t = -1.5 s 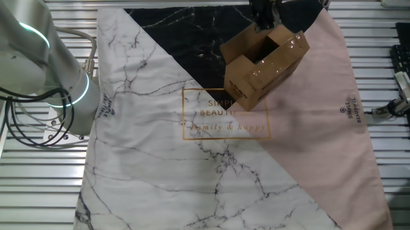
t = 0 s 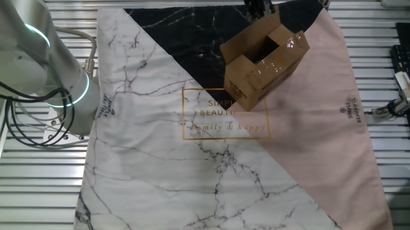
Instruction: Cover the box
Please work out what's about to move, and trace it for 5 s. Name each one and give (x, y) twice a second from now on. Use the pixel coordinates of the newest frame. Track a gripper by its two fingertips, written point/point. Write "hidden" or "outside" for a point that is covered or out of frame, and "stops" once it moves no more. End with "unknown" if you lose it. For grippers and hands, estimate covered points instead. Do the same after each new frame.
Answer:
gripper: (251, 20)/(251, 20) (248, 19)/(248, 19) (251, 23)/(251, 23) (254, 23)/(254, 23) (255, 29)/(255, 29) (258, 29)/(258, 29) (260, 31)/(260, 31) (261, 34)/(261, 34) (264, 39)/(264, 39) (270, 43)/(270, 43) (270, 45)/(270, 45)

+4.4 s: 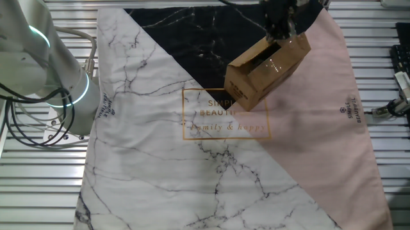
gripper: (270, 41)/(270, 41) (269, 45)/(269, 45) (269, 45)/(269, 45) (270, 49)/(270, 49) (269, 54)/(269, 54) (269, 54)/(269, 54) (269, 54)/(269, 54) (268, 48)/(268, 48) (263, 39)/(263, 39) (255, 28)/(255, 28) (246, 21)/(246, 21)

